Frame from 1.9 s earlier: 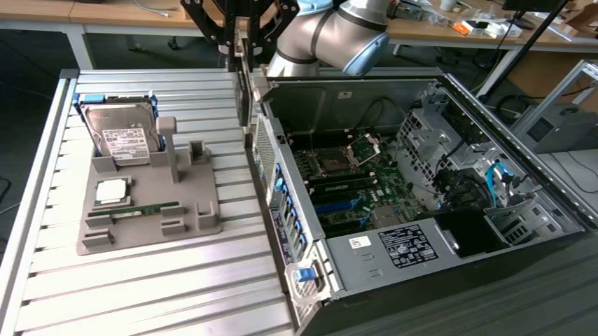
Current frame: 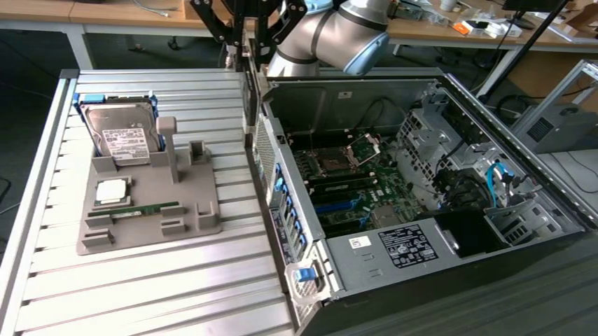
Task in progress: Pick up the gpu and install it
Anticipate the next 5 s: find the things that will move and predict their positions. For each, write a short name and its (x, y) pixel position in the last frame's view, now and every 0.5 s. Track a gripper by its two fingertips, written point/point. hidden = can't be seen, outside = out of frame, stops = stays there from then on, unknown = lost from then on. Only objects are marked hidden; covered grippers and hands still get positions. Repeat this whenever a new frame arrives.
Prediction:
graphics card: (249, 82) (250, 82) (253, 82) (256, 82) (259, 82) (262, 82) (264, 82) (267, 82) (270, 82) (272, 82) (275, 83)
gripper: (253, 67)/(240, 67) (255, 67)/(241, 67) (256, 67)/(243, 67) (259, 67)/(246, 67) (262, 67)/(249, 67) (265, 67)/(253, 66) (268, 67)/(255, 66) (272, 67)/(259, 66) (274, 67)/(261, 66) stops

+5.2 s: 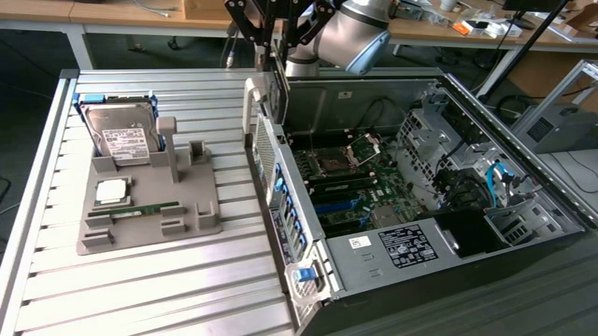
graphics card: (276, 83) (278, 83) (280, 84) (282, 84) (284, 84) (286, 83) (289, 83) (290, 83) (292, 83) (294, 82) (297, 82)
gripper: (279, 67)/(267, 66) (282, 67)/(270, 66) (284, 67)/(272, 66) (286, 67)/(274, 66) (288, 67)/(276, 66) (290, 67)/(278, 66) (292, 67)/(280, 66) (294, 67)/(282, 66) (296, 67)/(284, 66) (298, 67)/(286, 66) (301, 67)/(289, 66)

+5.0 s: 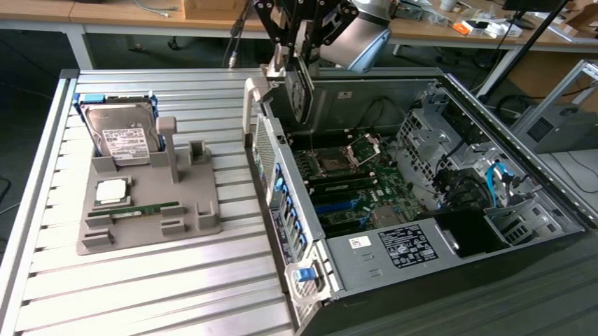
graphics card: (297, 82) (299, 82) (301, 82) (303, 82) (304, 82) (305, 82) (307, 82) (309, 82) (311, 82) (313, 82) (316, 83)
gripper: (301, 67)/(289, 66) (303, 67)/(291, 66) (304, 67)/(292, 66) (306, 67)/(294, 66) (307, 67)/(295, 66) (309, 67)/(297, 66) (310, 67)/(299, 66) (312, 67)/(300, 66) (314, 67)/(302, 66) stops

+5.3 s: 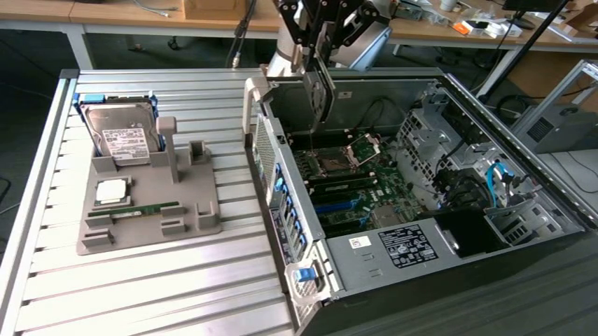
graphics card: (318, 83) (320, 84) (322, 86) (324, 87) (325, 88) (327, 89) (331, 93) (338, 98) (347, 101) (357, 103) (361, 104)
gripper: (320, 67)/(308, 67) (322, 68)/(311, 67) (324, 69)/(312, 69) (326, 70)/(314, 70) (327, 72)/(316, 72) (328, 74)/(317, 74) (330, 77)/(319, 77) (338, 82)/(326, 82) (348, 86)/(337, 86) (358, 89)/(347, 89) (363, 90)/(351, 90)

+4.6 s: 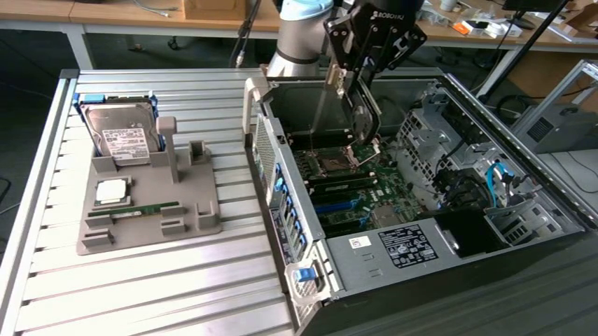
graphics card: (359, 104) (361, 105) (364, 105) (368, 106) (371, 107) (375, 108) (379, 109) (381, 110) (384, 110) stops
gripper: (360, 89)/(349, 89) (363, 90)/(352, 90) (366, 91)/(355, 91) (370, 91)/(358, 91) (373, 92)/(362, 92) (379, 93)/(368, 93) (382, 94)/(372, 94) (385, 95)/(374, 95) (387, 96)/(376, 96) (389, 97)/(379, 97) (392, 98)/(381, 98)

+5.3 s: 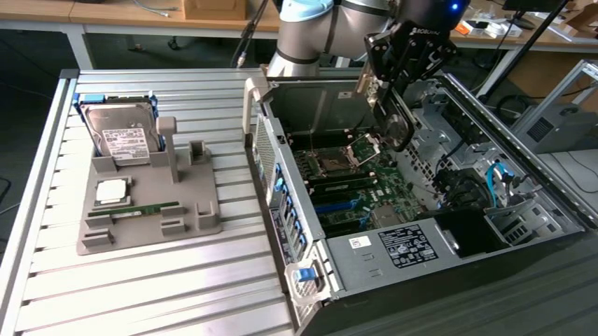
graphics card: (390, 112) (392, 113) (393, 113) (395, 114) (396, 114) (398, 115) (400, 116) (401, 116) stops
gripper: (393, 98)/(383, 98) (395, 99)/(385, 99) (397, 100)/(386, 100) (399, 100)/(388, 100) (400, 101)/(390, 101) (401, 101)/(391, 101) (403, 102)/(393, 102) (404, 103)/(394, 103) (406, 104)/(396, 104) stops

